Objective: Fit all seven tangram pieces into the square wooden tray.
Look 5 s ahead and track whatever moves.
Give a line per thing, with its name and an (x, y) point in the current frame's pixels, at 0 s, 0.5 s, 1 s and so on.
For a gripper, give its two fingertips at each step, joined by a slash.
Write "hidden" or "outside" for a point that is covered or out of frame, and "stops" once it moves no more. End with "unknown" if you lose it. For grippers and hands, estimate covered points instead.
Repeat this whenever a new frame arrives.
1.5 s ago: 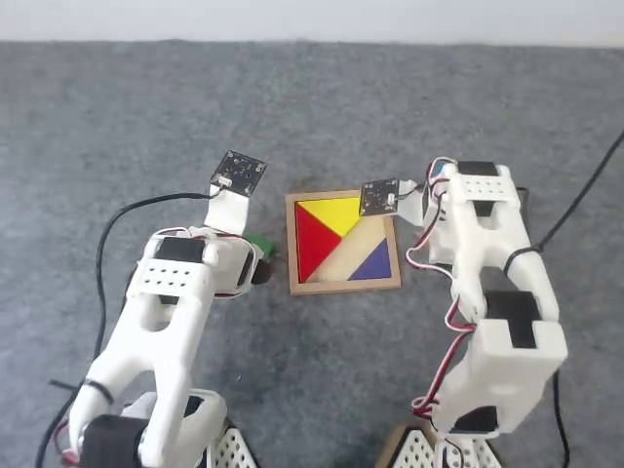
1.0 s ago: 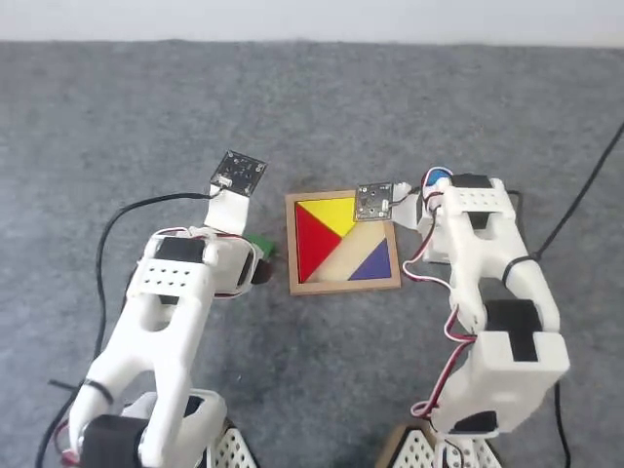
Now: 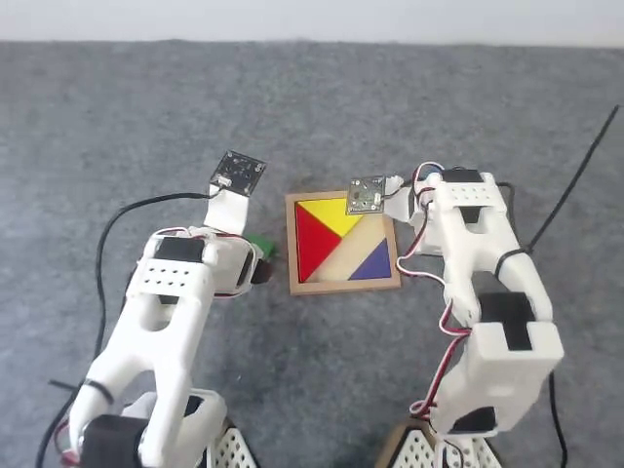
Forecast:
left gripper: (220, 261)/(267, 272) (220, 261)/(267, 272) (220, 261)/(267, 272) (220, 262)/(267, 273) (220, 262)/(267, 273) (220, 262)/(267, 273) (220, 263)/(268, 273) (217, 263)/(266, 272) (210, 261)/(260, 268) (203, 259)/(254, 264) (200, 258)/(252, 262)
right gripper: (438, 204)/(436, 240) (438, 203)/(435, 239) (438, 203)/(434, 239) (438, 206)/(429, 239) (439, 209)/(425, 237) (441, 209)/(428, 233) (441, 205)/(427, 226) (427, 199)/(410, 216) (393, 201)/(373, 213) (359, 203)/(337, 209) (349, 206)/(332, 216)

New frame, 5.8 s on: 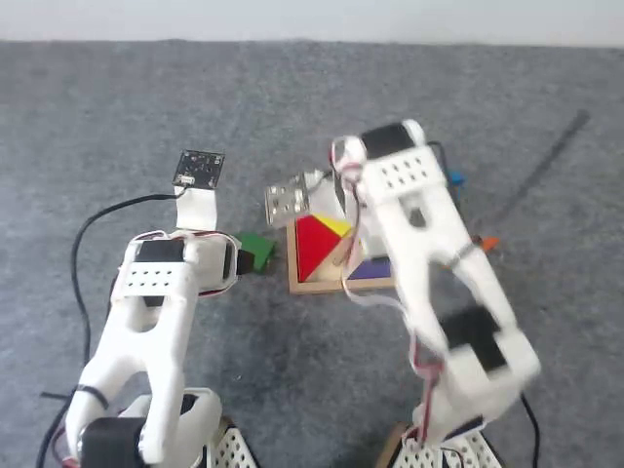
left gripper: (200, 258)/(252, 262) (196, 250)/(249, 252) (190, 231)/(244, 232) (189, 226)/(243, 227) (189, 226)/(243, 226) (189, 226)/(243, 226) (189, 226)/(243, 227) (187, 226)/(240, 226) (184, 226)/(237, 225) (182, 226)/(236, 224) (178, 225)/(232, 222)
right gripper: (359, 214)/(361, 239) (347, 232)/(351, 257) (339, 230)/(343, 255) (334, 231)/(339, 255) (331, 230)/(335, 254) (324, 237)/(327, 261) (325, 243)/(327, 268) (329, 242)/(331, 266) (334, 238)/(335, 263) (340, 237)/(339, 261) (329, 243)/(329, 267)

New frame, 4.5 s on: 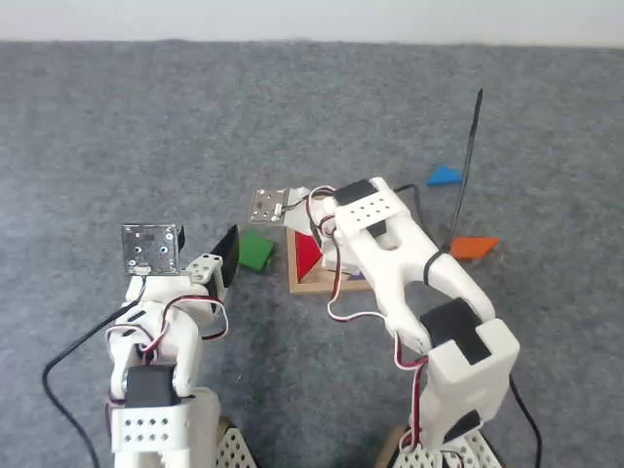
left gripper: (182, 226)/(236, 224) (178, 225)/(232, 222) (181, 226)/(235, 224) (182, 227)/(235, 225) (193, 234)/(247, 235) (229, 254)/(284, 265) (228, 250)/(275, 262) (233, 249)/(276, 262) (235, 247)/(275, 259) (235, 248)/(271, 258) (236, 250)/(269, 260)
right gripper: (340, 237)/(339, 261) (329, 243)/(329, 267) (368, 219)/(356, 242) (460, 227)/(442, 244) (479, 217)/(457, 227) (481, 231)/(457, 235) stops

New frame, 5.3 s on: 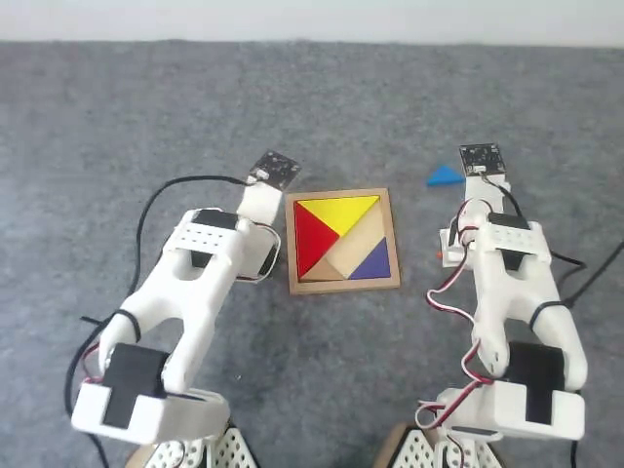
small brown triangle: (323, 272) (323, 272) (323, 272) (323, 272) (325, 271) (339, 272) stops
green square: hidden (257, 256) hidden hidden hidden hidden hidden hidden (296, 260) (296, 261) hidden
square wooden tray: (342, 241) (342, 241) (342, 241) (342, 241) (344, 240) (353, 239) stops
purple triangle: (374, 264) (374, 264) (374, 264) (374, 264) (376, 263) (389, 258) stops
left gripper: (244, 252)/(275, 263) (241, 251)/(274, 262) (244, 253)/(279, 267) (250, 254)/(282, 267) (250, 253)/(281, 265) (263, 259)/(293, 275) (268, 261)/(303, 282) (273, 263)/(313, 289) (274, 263)/(317, 290) (276, 261)/(311, 290) (277, 259)/(306, 291)

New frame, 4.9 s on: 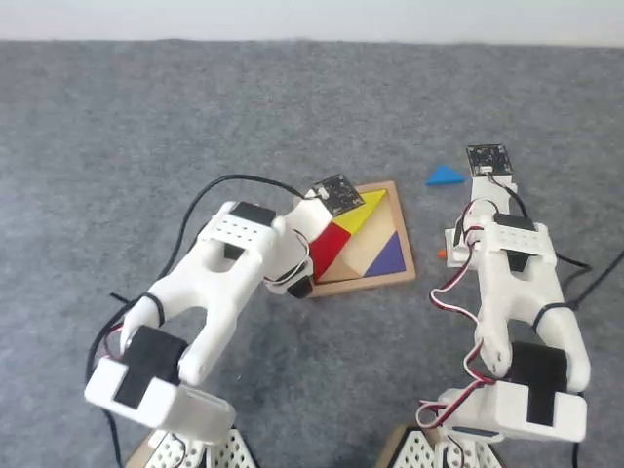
left gripper: (278, 258)/(307, 290) (275, 262)/(302, 298) (272, 265)/(297, 306) (271, 267)/(293, 313) (273, 266)/(293, 312) (275, 266)/(295, 309) (277, 264)/(300, 307) (279, 263)/(301, 306) (284, 259)/(299, 302) (292, 258)/(300, 297) (293, 257)/(300, 295)
right gripper: (485, 235)/(461, 238) (472, 231)/(448, 234) (459, 227)/(435, 231) (446, 223)/(423, 228) (438, 222)/(415, 228) stops

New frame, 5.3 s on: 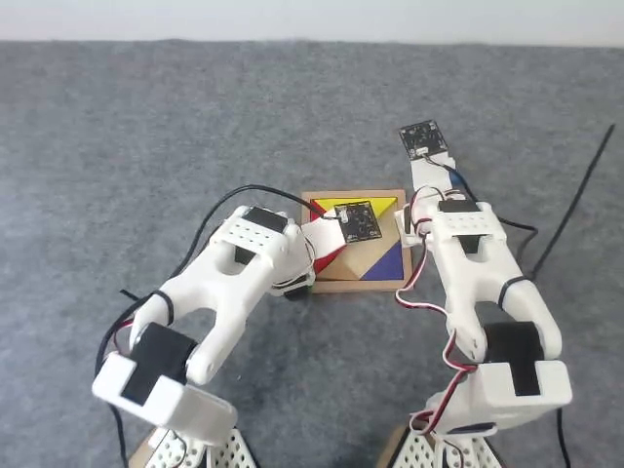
small brown triangle: (336, 271) (336, 271) (336, 271) (336, 271) (336, 271) (336, 271) (336, 271) (328, 274) (320, 277) (314, 280) (310, 283)
green square: hidden hidden (359, 247) hidden hidden hidden (369, 247) (357, 256) (345, 265) (338, 270) (335, 273)
square wooden tray: (357, 241) (357, 241) (357, 241) (357, 241) (357, 241) (357, 241) (357, 241) (352, 244) (346, 248) (341, 252) (337, 255)
large red triangle: (328, 238) (328, 238) hidden hidden hidden hidden (328, 238) (322, 240) (316, 242) (312, 244) (309, 247)
large yellow triangle: (355, 212) (355, 212) hidden hidden hidden hidden (355, 212) (351, 215) (347, 218) (343, 222) (341, 225)
purple triangle: (388, 266) (388, 266) (388, 266) (388, 266) (388, 266) (388, 266) (388, 266) (381, 271) (374, 276) (369, 281) (365, 285)
left gripper: (293, 257)/(300, 294) (293, 253)/(313, 281) (349, 235)/(372, 261) (354, 235)/(380, 260) (359, 234)/(387, 259) (300, 236)/(331, 253) (224, 239)/(259, 246) (225, 233)/(256, 240) (226, 228)/(253, 234) stops
right gripper: (436, 221)/(412, 227) (443, 221)/(419, 227) (488, 218)/(465, 216) (488, 218)/(465, 216) (488, 218)/(465, 216) (456, 221)/(434, 224) (415, 223)/(395, 233) (399, 230)/(380, 243) (382, 237)/(365, 253) (375, 241)/(358, 258) (373, 243)/(357, 260)

